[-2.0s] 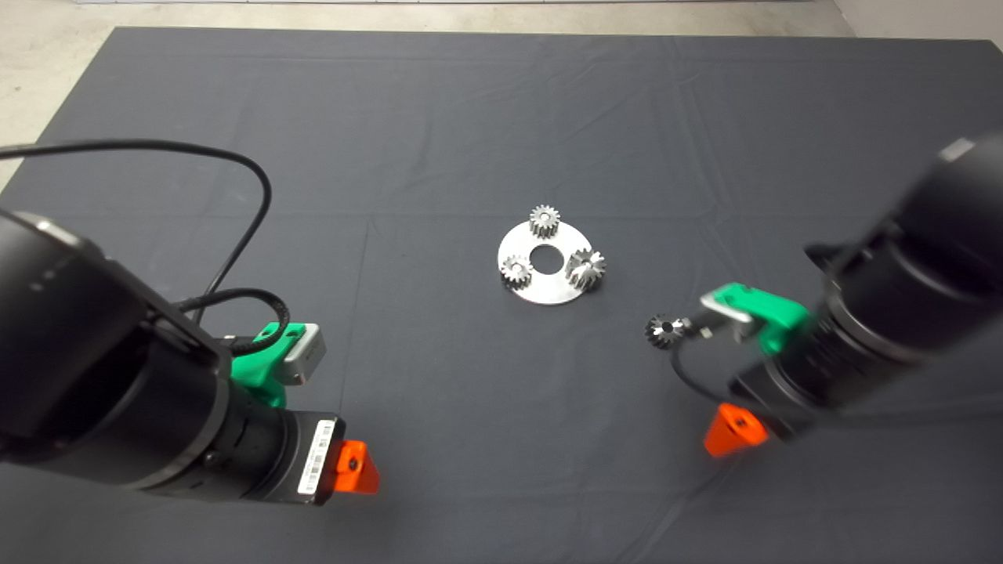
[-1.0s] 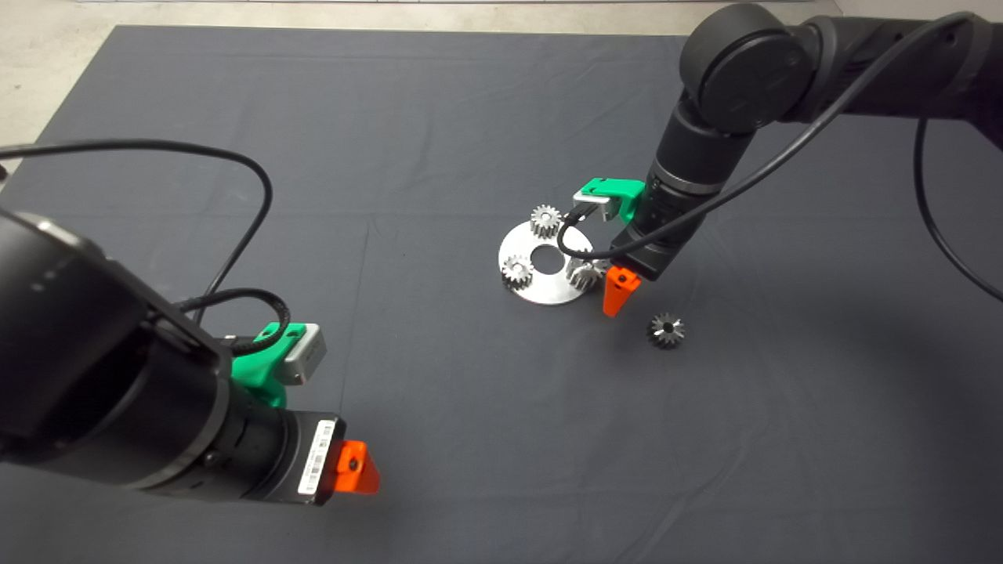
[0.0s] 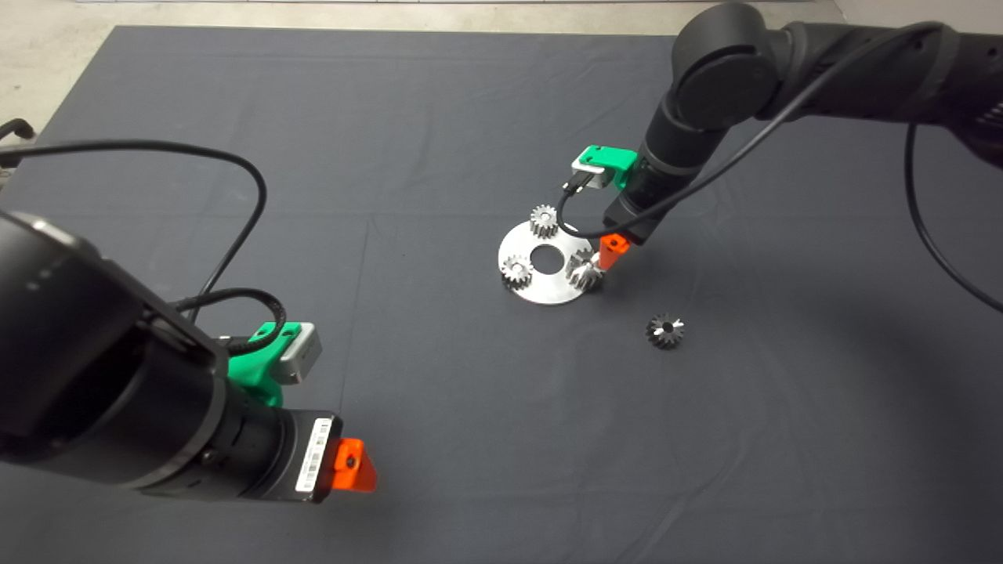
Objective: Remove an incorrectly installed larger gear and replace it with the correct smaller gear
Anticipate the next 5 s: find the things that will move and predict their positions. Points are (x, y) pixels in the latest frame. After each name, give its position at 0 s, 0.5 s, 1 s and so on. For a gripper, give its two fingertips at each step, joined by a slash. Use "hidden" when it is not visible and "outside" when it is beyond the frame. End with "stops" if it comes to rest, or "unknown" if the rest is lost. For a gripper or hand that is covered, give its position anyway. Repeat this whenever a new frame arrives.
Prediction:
robot's right gripper: (607, 263)/(645, 218) (580, 272)/(619, 229) (559, 276)/(600, 233) (561, 272)/(604, 231) (560, 290)/(602, 250) (560, 289)/(602, 250) (563, 284)/(606, 246) (563, 296)/(605, 259) (564, 295)/(604, 260) (566, 293)/(602, 261) (569, 288)/(601, 259)

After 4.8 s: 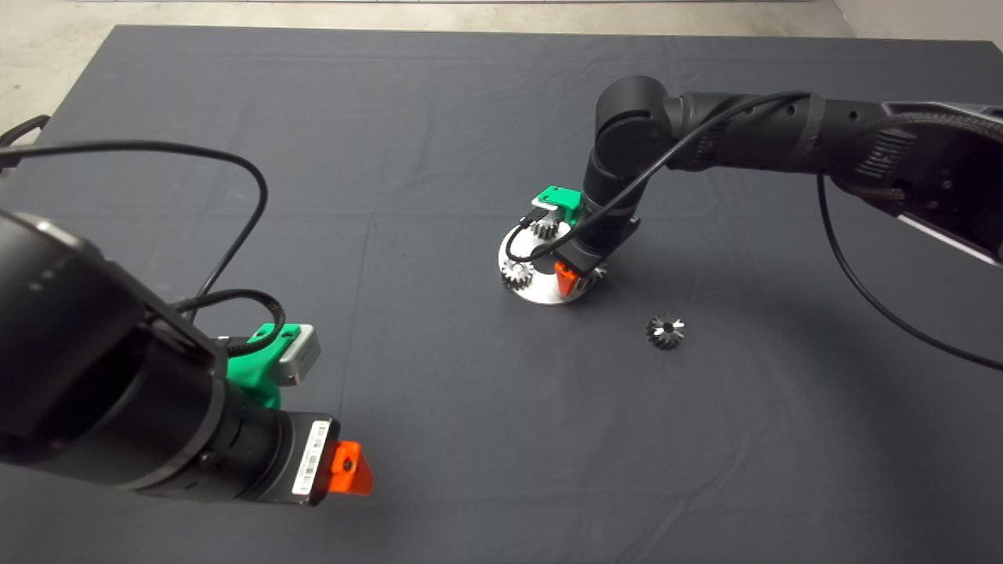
larger steel gear: (585, 269) (585, 269) (585, 269) (585, 269) (585, 269) (585, 269) (585, 269) (585, 266) (585, 251) (589, 236) (622, 225)
robot's right gripper: (567, 291)/(601, 260) (571, 285)/(601, 258) (573, 283)/(599, 259) (575, 282)/(597, 261) (576, 281)/(597, 261) (576, 280)/(597, 262) (577, 280)/(596, 262) (576, 279)/(595, 261) (577, 263)/(597, 244) (577, 238)/(598, 218) (615, 231)/(636, 213)

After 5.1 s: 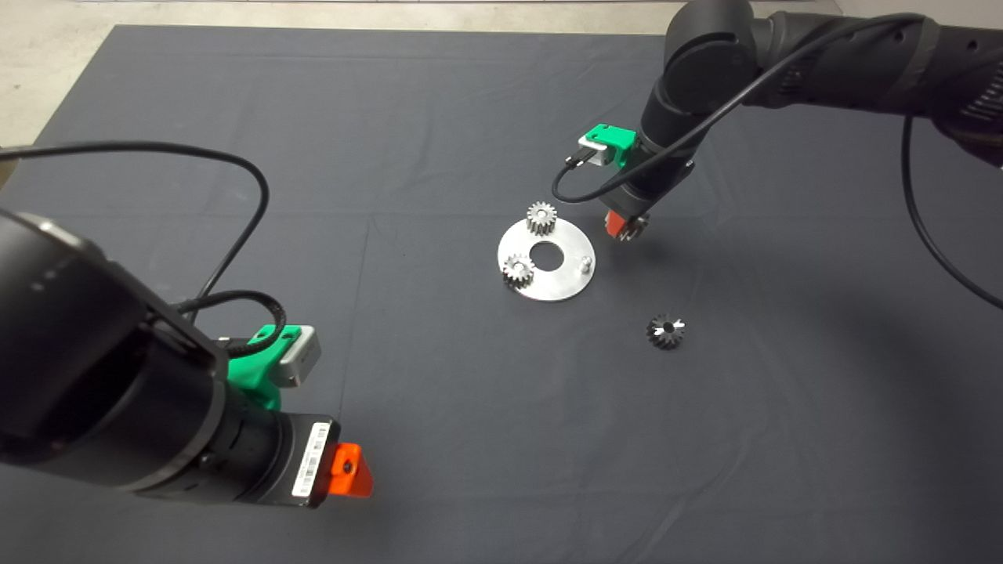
larger steel gear: (628, 224) (656, 215) (672, 222) stops
robot's right gripper: (617, 230)/(639, 213) (644, 224)/(667, 209) (662, 226)/(685, 213) (665, 229)/(688, 217) (667, 230)/(691, 218) (666, 231)/(691, 218) (667, 221)/(696, 206) (667, 166)/(704, 147) (649, 190)/(687, 165) (663, 260)/(693, 212) (675, 331)/(693, 266)

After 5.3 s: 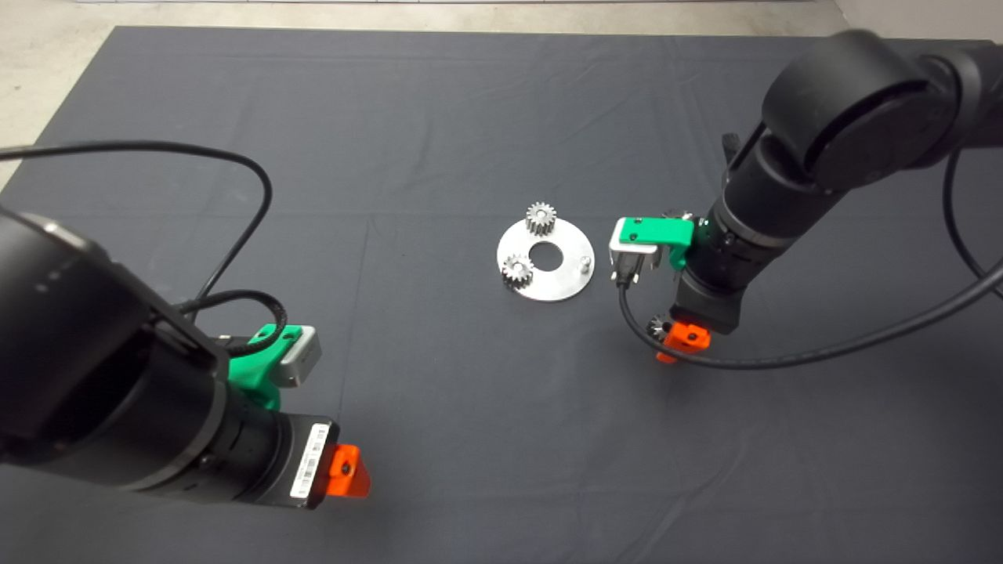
robot's left gripper: (257, 486)/(365, 492) (253, 500)/(361, 506) (253, 515)/(361, 522) (258, 530)/(367, 539) stops
robot's right gripper: (669, 351)/(683, 284) (667, 348)/(685, 284) (674, 347)/(698, 286) (682, 362)/(711, 303) (676, 378)/(708, 323) (668, 361)/(706, 310) (664, 348)/(710, 305) (659, 352)/(707, 313) (652, 352)/(700, 313) (642, 353)/(688, 316) (644, 345)/(686, 314)

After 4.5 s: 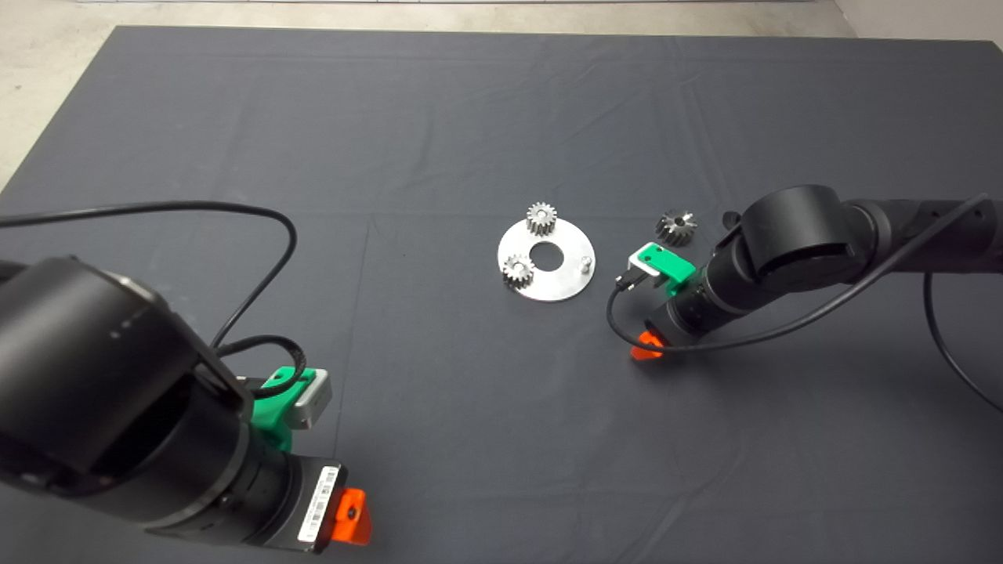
robot's right gripper: (641, 352)/(688, 315) (644, 345)/(686, 313) (645, 344)/(683, 315) (645, 342)/(679, 316) (645, 345)/(675, 322) (650, 344)/(676, 323) (656, 341)/(682, 319) (659, 339)/(680, 321) (660, 338)/(679, 322) (658, 338)/(676, 322) (655, 284)/(675, 269)

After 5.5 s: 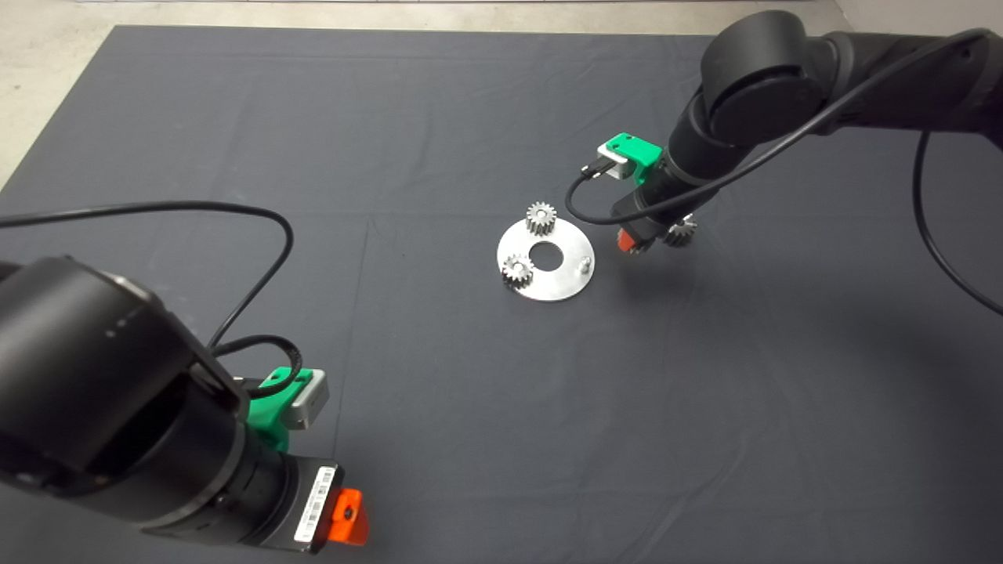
smaller steel gear: (636, 238) (602, 230) (580, 233) (576, 264) (575, 278) (576, 275) (579, 266) (581, 256) (582, 251) stops
robot's right gripper: (629, 245)/(650, 231) (592, 237)/(613, 224) (572, 241)/(593, 227) (567, 276)/(587, 262) (566, 286)/(585, 272) (567, 281)/(586, 267) (570, 274)/(589, 261) (573, 259)/(593, 246) stops

